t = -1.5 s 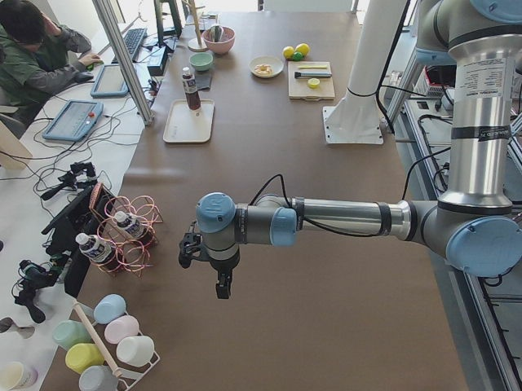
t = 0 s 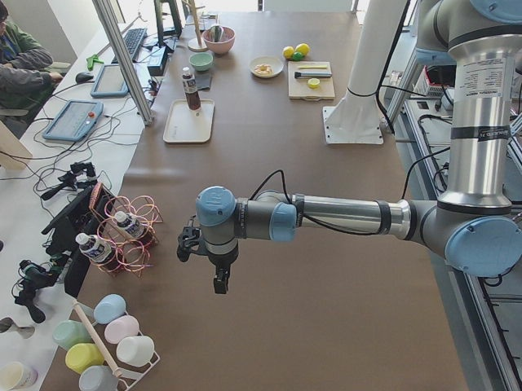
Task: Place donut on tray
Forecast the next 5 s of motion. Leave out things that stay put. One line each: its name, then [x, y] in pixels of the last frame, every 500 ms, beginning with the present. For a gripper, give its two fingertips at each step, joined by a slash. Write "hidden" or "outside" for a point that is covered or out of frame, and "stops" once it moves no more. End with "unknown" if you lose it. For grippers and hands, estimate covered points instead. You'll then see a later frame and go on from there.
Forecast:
cream round plate: [266, 67] [266, 67] [266, 67] [266, 67] [266, 67] [266, 67] [266, 67] [266, 67] [254, 73] [238, 82] [242, 99]
golden twisted donut: [263, 69] [263, 69] [263, 69] [263, 69] [263, 69] [263, 69] [263, 69] [263, 69] [250, 76] [235, 84] hidden
robot's left gripper: [224, 289]/[229, 260] [219, 285]/[225, 256] [213, 280]/[221, 251] [207, 265]/[217, 238] [210, 256]/[220, 229] [210, 254]/[220, 227] [210, 254]/[220, 226] [210, 253]/[220, 225] [209, 250]/[220, 223] [208, 234]/[216, 207] [214, 199]/[220, 174]
robot's right gripper: [260, 11]/[260, 4] [260, 11]/[259, 4] [257, 12]/[255, 5] [254, 18]/[252, 13] [254, 42]/[253, 36] [261, 57]/[261, 52] [267, 61]/[267, 57] [267, 61]/[267, 60] [259, 65]/[259, 65] [242, 74]/[242, 74] [241, 95]/[241, 94]

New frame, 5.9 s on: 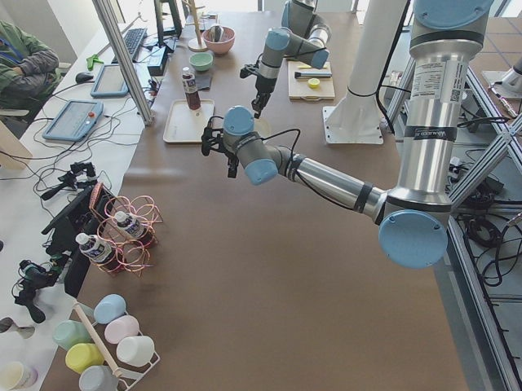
cream round plate: [250, 130] [252, 136] [248, 137] [243, 137] [239, 138] [239, 138] [238, 138] [234, 142] [218, 136] [199, 126] [180, 116]
robot's left gripper: [231, 173]/[234, 150] [234, 171]/[236, 149] [235, 170]/[237, 150] [235, 169]/[237, 150] [236, 160]/[236, 158] [236, 158]/[236, 158] [236, 159]/[236, 158] [234, 163]/[234, 162] [219, 155]/[219, 155] [209, 139]/[209, 139] [193, 130]/[193, 130]
robot's right gripper: [255, 120]/[256, 120] [258, 126]/[259, 125] [255, 125]/[255, 125] [252, 124]/[253, 124] [252, 124]/[252, 124] [252, 124]/[253, 124] [249, 124]/[253, 121] [242, 116]/[252, 109] [230, 99]/[238, 91] [218, 74]/[222, 65] [220, 51]/[222, 43]

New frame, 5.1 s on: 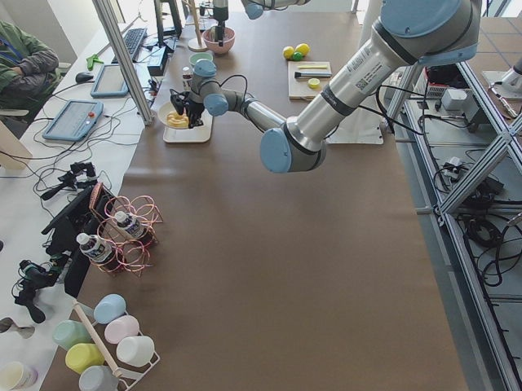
robot's left gripper: [191, 129]/[190, 129] [187, 135]/[187, 134] [191, 135]/[190, 133] [200, 151]/[198, 136] [196, 182]/[197, 161] [186, 239]/[195, 214] [191, 286]/[203, 257] [219, 312]/[227, 279] [222, 305]/[230, 273] [220, 309]/[229, 277] [220, 312]/[229, 279]
robot's right gripper: [221, 49]/[222, 41] [226, 36]/[225, 28] [233, 24]/[232, 17] [243, 12]/[241, 5] [254, 5]/outside [262, 4]/outside stops

